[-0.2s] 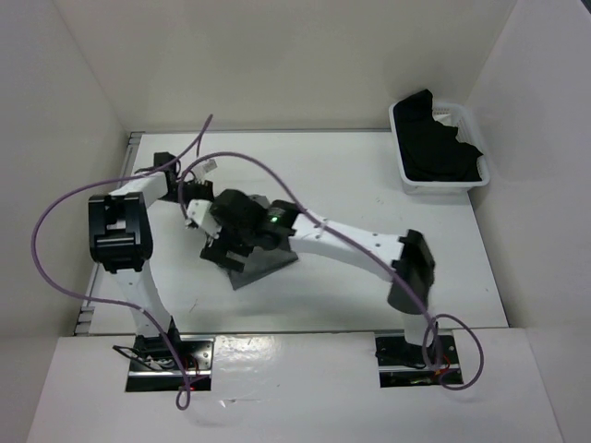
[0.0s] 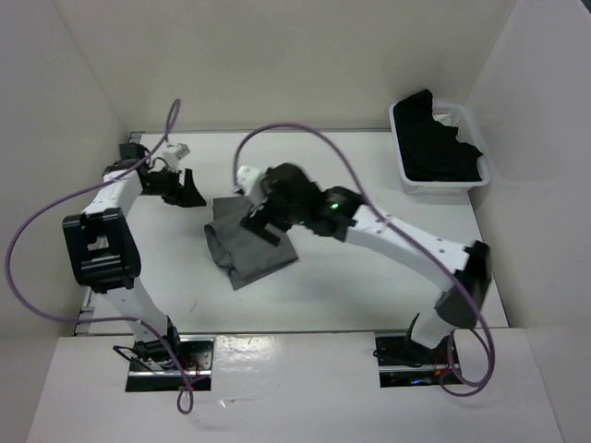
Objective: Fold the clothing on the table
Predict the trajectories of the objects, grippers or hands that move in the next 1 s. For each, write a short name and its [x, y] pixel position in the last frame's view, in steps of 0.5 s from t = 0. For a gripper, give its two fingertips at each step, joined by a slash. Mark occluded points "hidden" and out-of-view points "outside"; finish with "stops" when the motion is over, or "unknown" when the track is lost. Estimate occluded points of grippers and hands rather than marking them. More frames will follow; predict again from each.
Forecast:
robot's left gripper: [193, 199]/[206, 203] [172, 184]/[193, 194] [132, 210]/[167, 211]
robot's right gripper: [260, 230]/[276, 198] [363, 188]/[395, 174] [416, 196]/[453, 197]

